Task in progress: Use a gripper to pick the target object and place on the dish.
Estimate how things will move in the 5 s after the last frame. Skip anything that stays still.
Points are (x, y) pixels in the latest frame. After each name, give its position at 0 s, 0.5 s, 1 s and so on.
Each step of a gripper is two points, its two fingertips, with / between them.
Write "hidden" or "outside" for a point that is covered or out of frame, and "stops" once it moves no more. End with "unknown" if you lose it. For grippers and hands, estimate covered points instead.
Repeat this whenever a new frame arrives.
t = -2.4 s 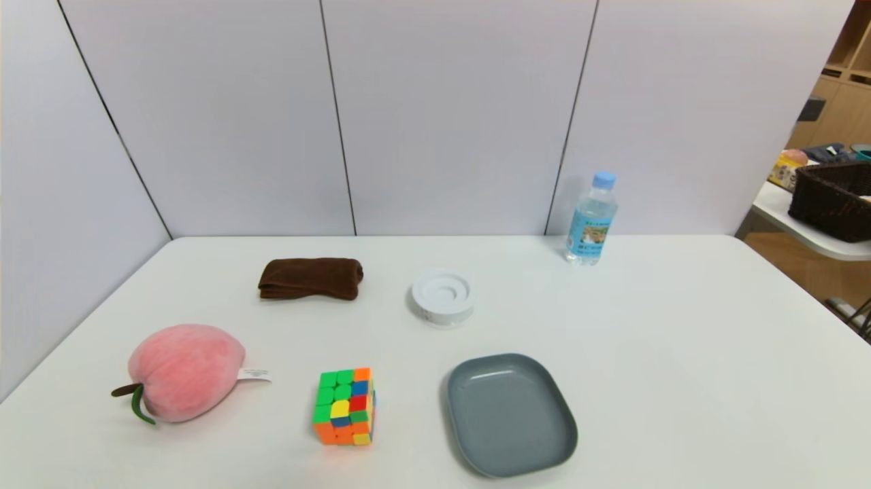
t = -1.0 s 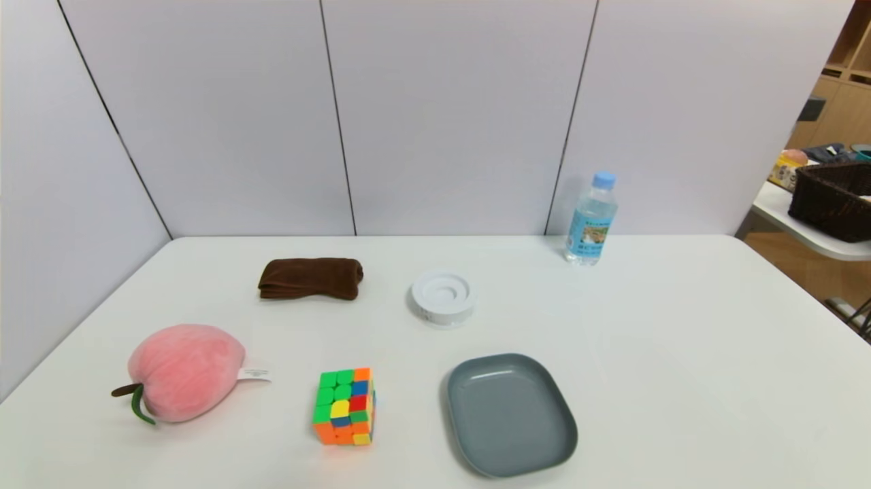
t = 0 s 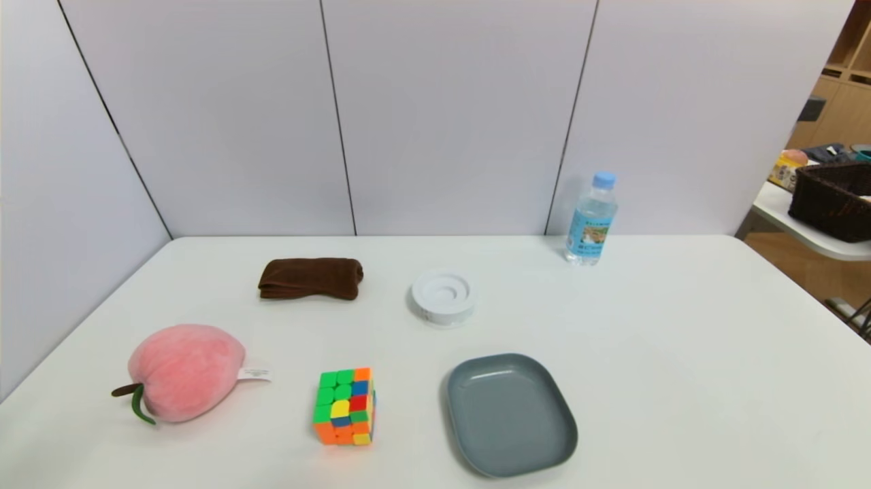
brown folded towel: (310, 278) (310, 278) (310, 278) (310, 278) (310, 278) (310, 278) (310, 278) (311, 277) (312, 275) (313, 273) (311, 232)
robot's left gripper: outside (77, 12)/(172, 55) (258, 145)/(292, 199) (278, 198)/(296, 248) (295, 233)/(305, 280) (305, 250)/(311, 297) (317, 256)/(323, 302) (319, 267)/(323, 297) (319, 279)/(320, 287) (319, 274)/(321, 282) (311, 232)/(314, 240)

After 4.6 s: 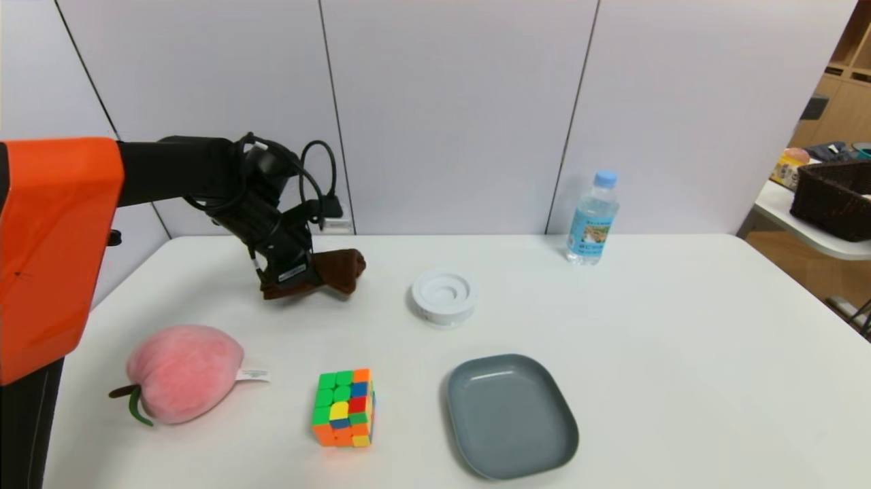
brown folded towel: (313, 273) (311, 222) (354, 223) (420, 250) (460, 283) (486, 319) (509, 353) (508, 371) (514, 385) (517, 400) (518, 408)
robot's left gripper: (320, 270)/(322, 277) (311, 221)/(315, 228) (368, 198)/(372, 206) (438, 233)/(442, 243) (457, 293)/(462, 305) (503, 317)/(507, 331) (511, 346)/(516, 359) (506, 357)/(510, 371) (516, 371)/(520, 386) (517, 387)/(521, 402) (517, 387)/(522, 406)

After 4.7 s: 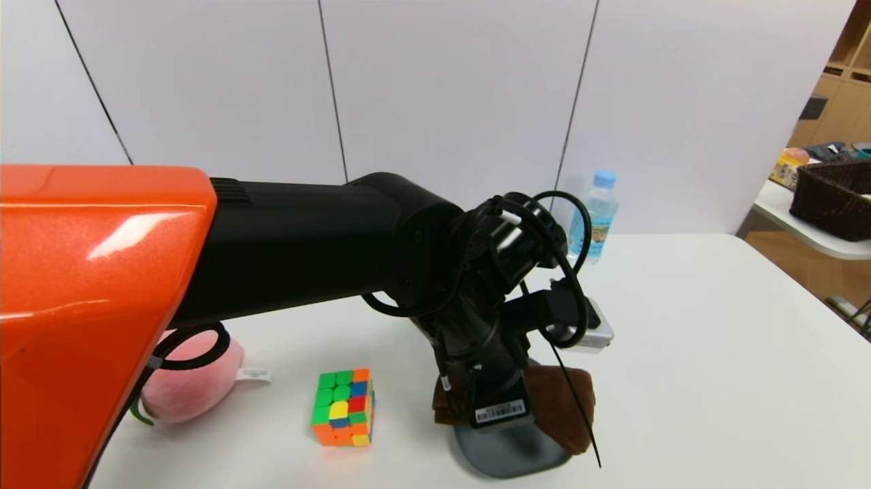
robot's left gripper: (518, 388)/(522, 403) (516, 375)/(527, 418) (512, 363)/(531, 433) (512, 336)/(541, 418) (477, 276)/(526, 357) (341, 143)/(406, 188) (181, 149)/(257, 177) (15, 189)/(108, 221) outside outside outside

